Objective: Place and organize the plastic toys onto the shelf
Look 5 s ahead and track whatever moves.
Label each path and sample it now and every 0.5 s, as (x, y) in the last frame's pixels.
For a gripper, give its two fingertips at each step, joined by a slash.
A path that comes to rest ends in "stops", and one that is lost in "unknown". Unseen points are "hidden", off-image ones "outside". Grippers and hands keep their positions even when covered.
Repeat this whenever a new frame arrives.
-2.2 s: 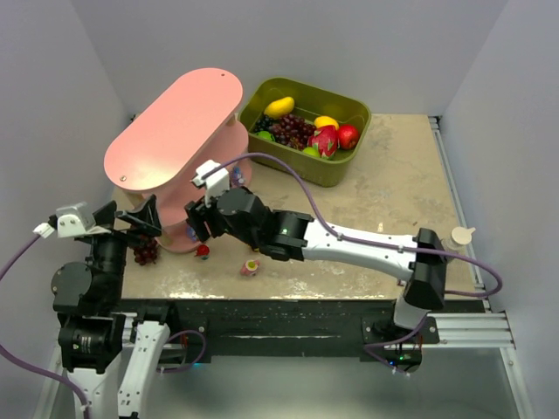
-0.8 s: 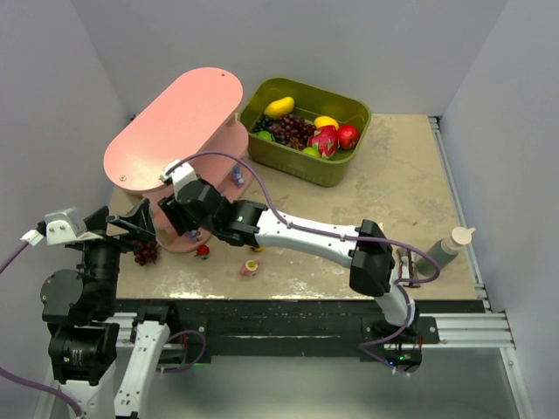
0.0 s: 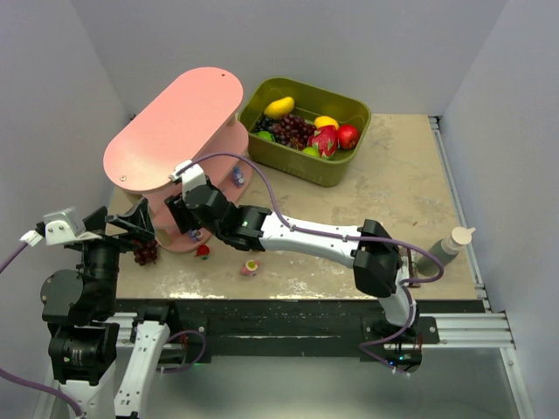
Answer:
robot's right gripper: (176, 213)/(195, 199) (174, 213)/(196, 198) (174, 209)/(194, 197) (172, 207)/(192, 195) (170, 209)/(188, 195) (169, 217)/(194, 195) (184, 218)/(211, 195) (228, 231)/(257, 214) (281, 241)/(310, 239) (278, 252)/(306, 247) (245, 287)/(270, 269)

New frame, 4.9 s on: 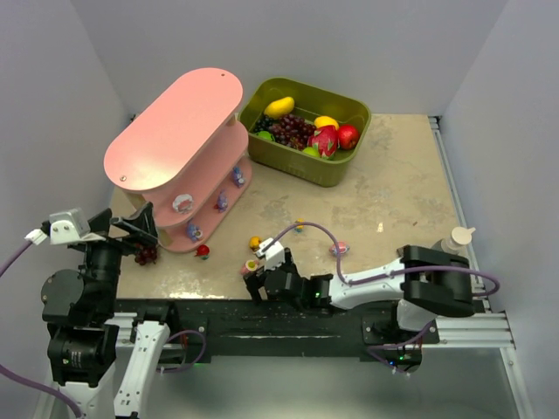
pink toy with yellow-green top: (250, 268) hidden hidden (242, 210) stops
robot's left gripper: (110, 209)/(148, 202) (112, 209)/(150, 202) (112, 209)/(150, 202) (114, 209)/(152, 203) (116, 209)/(154, 203) (121, 208)/(158, 204) (127, 206)/(163, 204) stops
robot's right gripper: (248, 286)/(273, 268) (234, 281)/(258, 265) (238, 273)/(254, 265) (244, 273)/(253, 268) (235, 263)/(255, 252) (273, 224)/(298, 223) (329, 239)/(358, 247) (325, 241)/(354, 248) (323, 242)/(350, 249) (329, 245)/(344, 249) (325, 238)/(336, 240)

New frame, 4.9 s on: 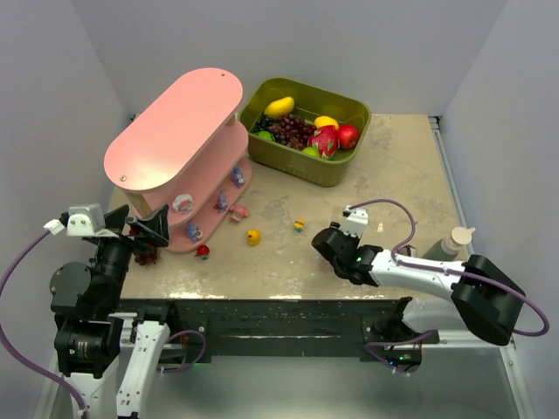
robot's left gripper: (127, 206)/(164, 204) (127, 206)/(164, 204) (119, 208)/(157, 203) (116, 206)/(153, 198) (113, 206)/(150, 197) stops
robot's right gripper: (329, 242)/(340, 244) (307, 220)/(319, 222) (254, 194)/(266, 193) (218, 185)/(231, 185) (207, 184)/(220, 184) (202, 182)/(215, 182) (201, 179)/(214, 179) (201, 177)/(220, 178) (198, 177)/(222, 178) (199, 172)/(226, 173) (216, 177)/(220, 177)

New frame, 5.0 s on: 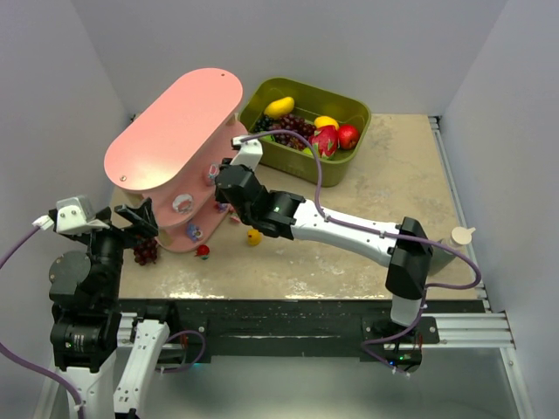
robot's left gripper: (109, 208)/(147, 198) (109, 208)/(146, 198) (108, 208)/(146, 198) (108, 208)/(146, 198) (108, 209)/(145, 198) (113, 209)/(150, 201) (120, 207)/(157, 202) (121, 207)/(158, 202) stops
robot's right gripper: (217, 178)/(220, 178) (213, 184)/(213, 184) (207, 179)/(207, 179) (205, 180)/(205, 180) (223, 188)/(244, 186) (250, 213)/(276, 211) (239, 213)/(261, 207) (234, 216)/(251, 210) (231, 212)/(246, 207) (231, 211)/(241, 207) (240, 209)/(249, 206)

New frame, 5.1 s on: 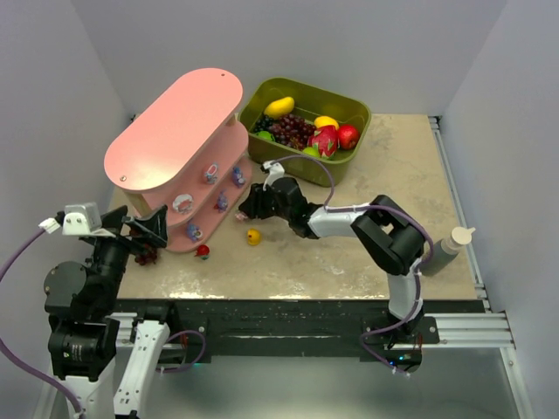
pink toy with yellow-green top: (245, 212) (260, 193) (279, 192) (298, 198) (325, 197) (332, 202) (329, 204) (326, 204) (323, 204) (320, 206) (315, 208)
robot's left gripper: (126, 206)/(163, 205) (171, 196)/(199, 208) (186, 161)/(210, 175) (236, 135)/(257, 147) (283, 183)/(305, 192) (306, 197)/(323, 203) (314, 200)/(321, 202) (316, 201)/(321, 202) (313, 201)/(317, 202) (311, 204)/(315, 204) (309, 206)/(312, 206)
robot's right gripper: (241, 206)/(250, 203) (257, 183)/(268, 181) (281, 184)/(293, 184) (297, 188)/(309, 189) (331, 182)/(344, 184) (335, 194)/(347, 195) (330, 194)/(342, 195) (327, 194)/(339, 195) (323, 195)/(335, 195) (320, 197)/(333, 198) (311, 200)/(331, 201)

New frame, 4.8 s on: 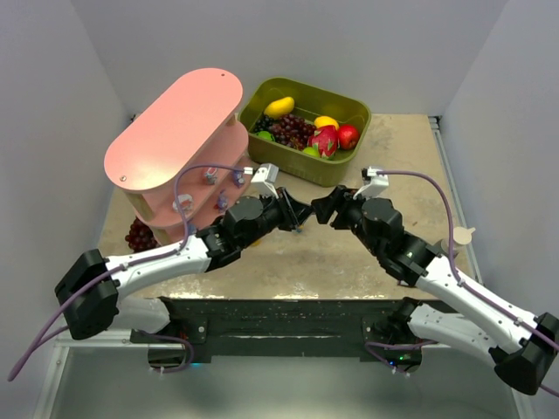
pink toy with yellow-green top: (314, 209) (315, 207) (316, 208) (323, 196) (319, 190) (316, 189) (312, 185) (308, 181) (305, 177) (305, 174) (304, 171)
robot's left gripper: (309, 207)/(313, 207) (309, 205)/(312, 205) (305, 205)/(307, 204) (308, 198)/(309, 197) (303, 193)/(304, 192) (302, 191)/(302, 190) (297, 189)/(297, 188) (292, 185)/(292, 183) (291, 183)/(291, 181) stops
robot's right gripper: (312, 201)/(331, 202) (311, 199)/(333, 200) (316, 193)/(341, 192) (311, 193)/(336, 180) (305, 194)/(327, 173) (300, 194)/(319, 175) (295, 193)/(316, 176) (295, 186)/(314, 174) (292, 184)/(310, 174) (291, 181)/(306, 173) (288, 177)/(306, 170)

